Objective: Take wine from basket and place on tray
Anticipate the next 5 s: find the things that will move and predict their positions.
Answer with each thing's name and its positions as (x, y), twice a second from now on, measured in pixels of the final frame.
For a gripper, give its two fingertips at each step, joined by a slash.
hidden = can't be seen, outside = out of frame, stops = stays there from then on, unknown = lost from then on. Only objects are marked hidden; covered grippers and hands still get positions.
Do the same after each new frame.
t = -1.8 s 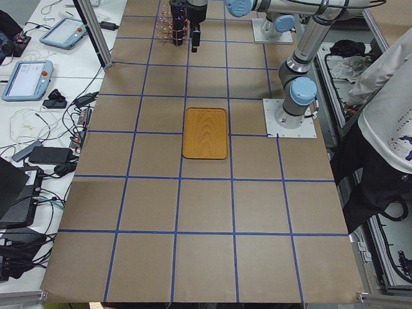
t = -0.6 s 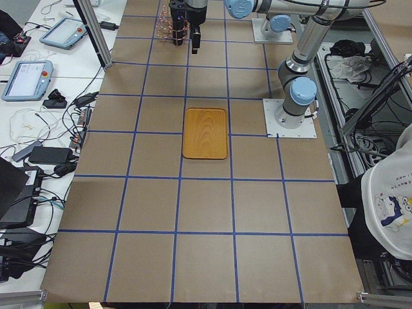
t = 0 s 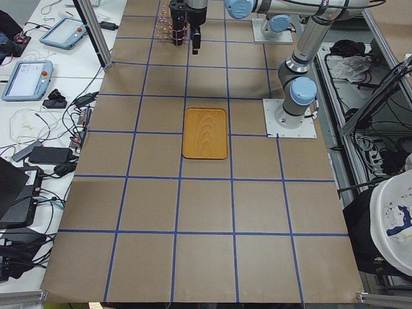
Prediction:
dark wine bottle: hidden hidden hidden hidden hidden hidden hidden hidden (194, 44) (195, 49) (196, 54)
left gripper: outside outside outside outside outside outside outside outside (194, 26)/(194, 23) (195, 31)/(195, 28) (196, 36)/(196, 33)

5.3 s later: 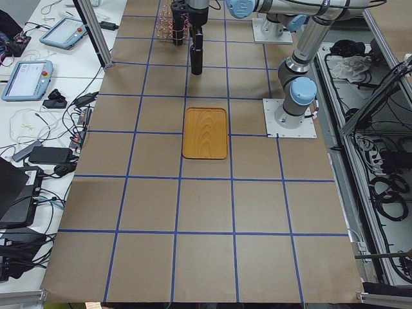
dark wine bottle: (196, 57) (196, 57) (196, 57) (196, 57) (196, 57) (196, 57) (194, 59) (195, 65) (203, 85) (208, 101) (208, 110)
right gripper: (198, 52)/(198, 49) (200, 49)/(200, 46) (202, 46)/(201, 43) (203, 43)/(202, 40) (200, 41)/(198, 38) (197, 41)/(196, 38) (194, 43)/(193, 40) (194, 49)/(194, 46) (200, 69)/(201, 65) (204, 85)/(205, 82) (204, 95)/(205, 92)

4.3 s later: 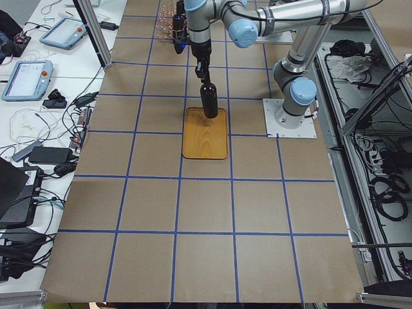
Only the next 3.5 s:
dark wine bottle: (209, 98) (208, 107) (208, 116) (209, 119) stops
right gripper: (205, 82)/(205, 79) (204, 92)/(205, 89) (203, 102)/(204, 99) (200, 93)/(201, 90) (197, 78)/(197, 75) (194, 65)/(194, 62) (190, 58)/(190, 55) (187, 50)/(187, 47)

